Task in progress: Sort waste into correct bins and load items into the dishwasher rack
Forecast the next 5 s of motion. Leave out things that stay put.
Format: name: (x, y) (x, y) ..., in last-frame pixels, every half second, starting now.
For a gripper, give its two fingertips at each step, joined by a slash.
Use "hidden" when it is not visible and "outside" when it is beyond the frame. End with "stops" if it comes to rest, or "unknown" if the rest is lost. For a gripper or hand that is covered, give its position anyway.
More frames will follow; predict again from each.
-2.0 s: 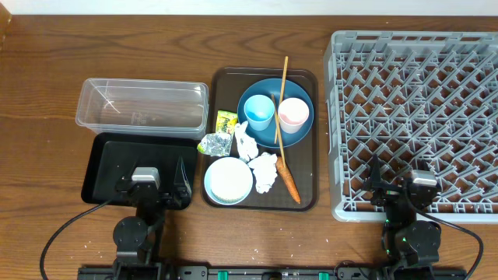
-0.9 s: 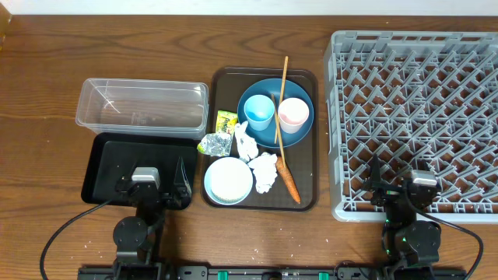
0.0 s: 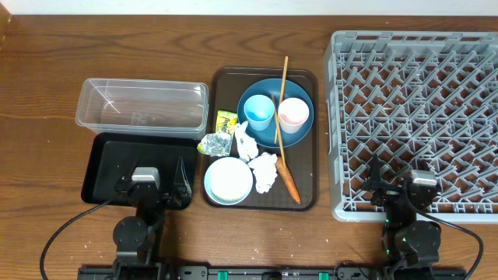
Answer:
left gripper: (137, 159)/(181, 158) (153, 157)/(196, 164) (159, 173)/(202, 182) (173, 165)/(198, 177) (187, 146)/(198, 164) (171, 155)/(195, 172) (177, 162)/(208, 181) (228, 162)/(254, 187) (240, 164)/(266, 187) stops

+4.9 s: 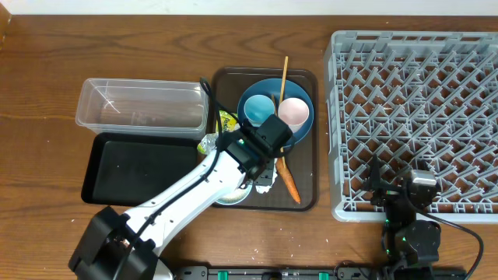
light blue bowl: (229, 180) (229, 180) (229, 180) (229, 180) (226, 180) hidden (198, 159) (176, 159) (153, 157) (143, 158) (140, 158)
white rice: (230, 181) (230, 181) (230, 181) (230, 181) (227, 181) hidden hidden (159, 160) (149, 161) (138, 170) (136, 180)
left gripper: (242, 163)/(268, 184) (243, 171)/(266, 188) (244, 178)/(265, 189) (245, 180)/(261, 189) (247, 184)/(252, 187) (248, 183)/(253, 186) (231, 173)/(236, 176) (197, 160)/(202, 161) (163, 149)/(169, 149) (143, 150)/(148, 149) (135, 153)/(140, 150)

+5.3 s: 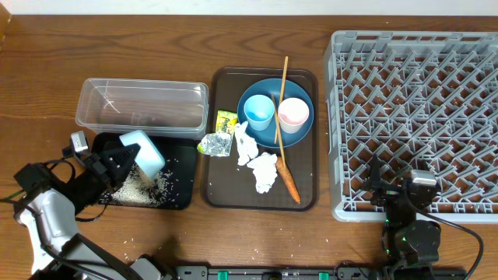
light blue bowl: (143, 154) (145, 154) (147, 154) (148, 155) (151, 158) (150, 158) (150, 149) (158, 156) (152, 160) (160, 157) (182, 164)
left gripper: (135, 149)/(139, 145) (135, 148)/(140, 145) (136, 148)/(141, 145) (137, 150)/(142, 147) (139, 152)/(144, 148) (140, 153)/(145, 149) (142, 145)/(146, 142) (146, 147)/(150, 144) (142, 150)/(147, 148) (160, 145)/(166, 143) (195, 163)/(200, 163)

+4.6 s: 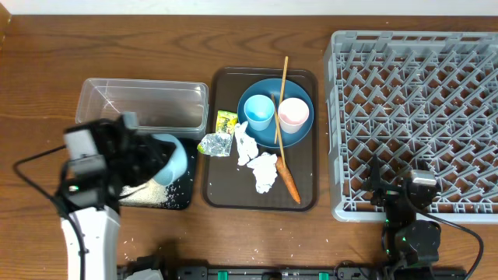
light blue bowl: (165, 159) (186, 165) (206, 171) (220, 176) (225, 179) (227, 183) stops
left gripper: (170, 148)/(176, 145) (201, 167)/(206, 168) (226, 181)/(230, 184) (239, 187)/(244, 190) (244, 190)/(248, 193) (240, 187)/(258, 198) (247, 180)/(269, 191) (257, 184)/(280, 195) (266, 187)/(290, 196) (270, 184)/(293, 187) (274, 183)/(298, 181)

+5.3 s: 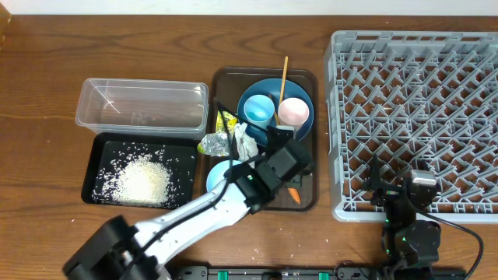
wooden chopstick: (280, 131) (280, 131) (282, 133) (286, 137) stops
left gripper: (275, 183)/(299, 181) (274, 186)/(297, 182) (276, 188)/(300, 182) (280, 188)/(305, 181) (281, 193)/(304, 187) (283, 197)/(304, 192) (283, 196)/(302, 190) (284, 195)/(300, 189) (286, 193)/(299, 188) (288, 192)/(298, 187) (281, 193)/(292, 189)

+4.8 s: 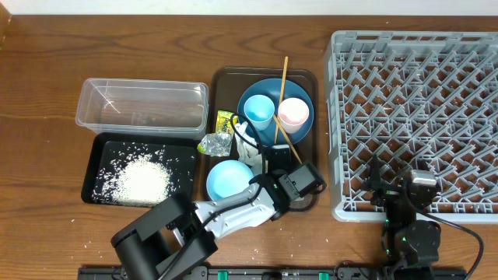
left gripper: (288, 192)/(298, 187) (272, 195)/(282, 192) (228, 194)/(238, 190) (166, 184)/(174, 177) (165, 181)/(171, 172) (169, 177)/(174, 168) (170, 176)/(181, 164) (171, 177)/(189, 161) (188, 184)/(206, 174) (204, 190)/(224, 186) (223, 197)/(242, 199)

